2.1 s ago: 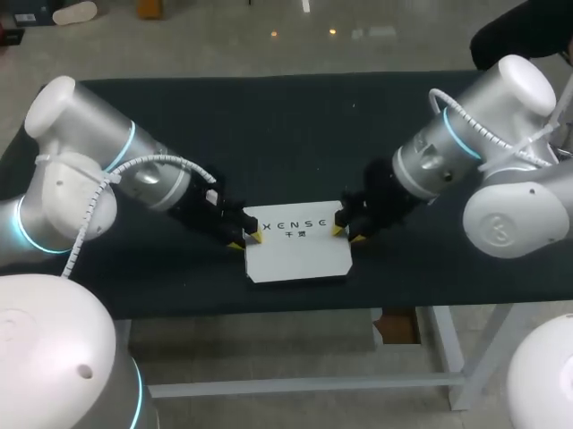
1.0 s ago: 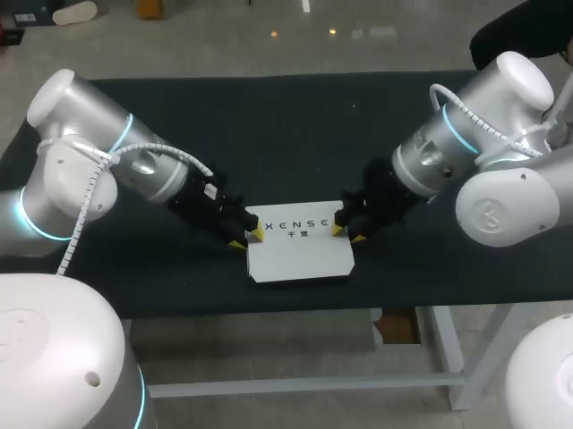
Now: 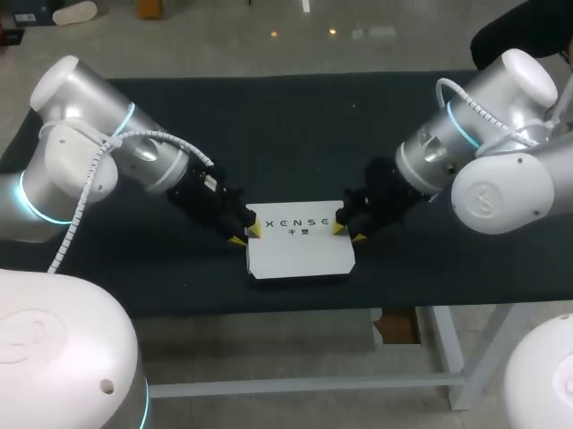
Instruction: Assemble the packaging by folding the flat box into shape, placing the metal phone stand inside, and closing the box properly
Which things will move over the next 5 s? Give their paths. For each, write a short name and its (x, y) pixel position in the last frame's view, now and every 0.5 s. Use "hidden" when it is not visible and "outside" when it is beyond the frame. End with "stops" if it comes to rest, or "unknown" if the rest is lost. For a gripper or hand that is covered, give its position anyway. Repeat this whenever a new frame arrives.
white cardboard box: (300, 240) (299, 240) (297, 238) (296, 235) (295, 232) stops
robot's left gripper: (249, 234) (248, 234) (246, 230) (245, 227) (244, 222) (242, 220) stops
robot's right gripper: (347, 232) (345, 232) (344, 228) (343, 225) (342, 222) (341, 221) (339, 220) stops

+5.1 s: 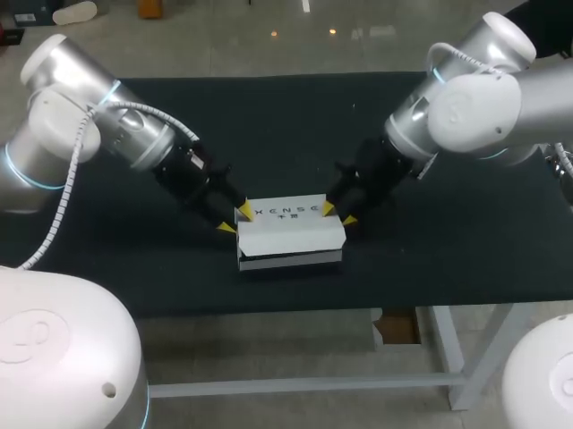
robot's left gripper: (238, 219) (237, 217) (238, 219) (238, 219) (238, 219) (239, 218) (239, 217) (240, 214) (239, 212) (238, 209) (237, 206)
robot's right gripper: (337, 216) (338, 214) (338, 214) (338, 214) (338, 214) (339, 215) (339, 214) (338, 211) (336, 206) (336, 202) (335, 199)

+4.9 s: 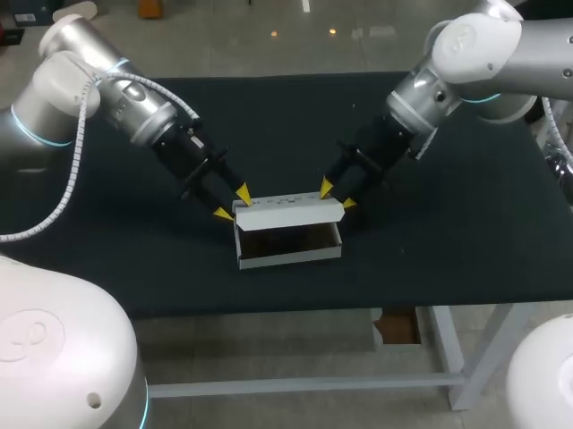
robot's left gripper: (237, 206) (237, 205) (235, 203) (235, 201) (235, 199) (234, 196) stops
robot's right gripper: (335, 200) (335, 197) (334, 196) (334, 194) (333, 194) (331, 191) (329, 189) stops

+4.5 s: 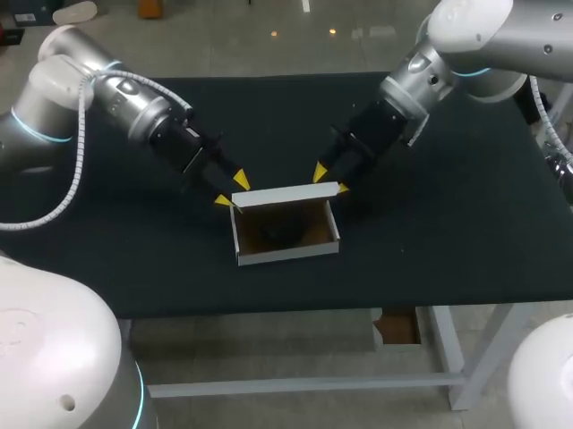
robot's left gripper: (236, 193) (236, 195) (235, 193) (235, 192) (236, 198) (236, 203) (236, 207) (236, 208) (233, 208) (219, 202) (217, 191)
robot's right gripper: (328, 186) (327, 186) (326, 186) (326, 187) (327, 194) (326, 201) (326, 204) stops

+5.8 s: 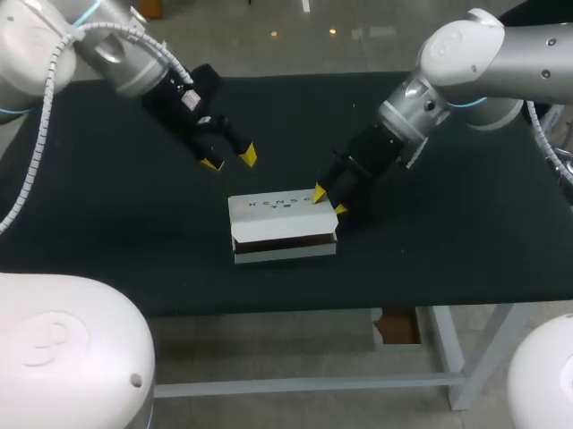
robot's left gripper: (231, 158) (239, 159) (245, 164) (253, 185) (256, 200) (254, 204) (257, 210) (256, 214) (257, 214) (262, 217) (263, 217)

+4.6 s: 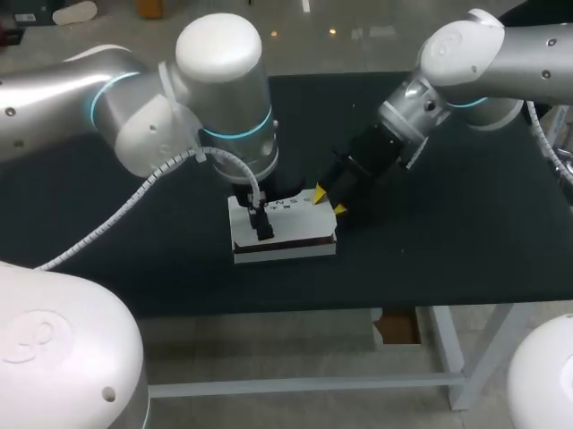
robot's left gripper: (262, 217) (265, 217) (268, 218) (268, 223) (267, 224) (268, 227) (269, 230) stops
robot's right gripper: (327, 207) (327, 207) (327, 207) (327, 207) (328, 208) (332, 209) (332, 211) (333, 211) (337, 207) (340, 206) (326, 218)

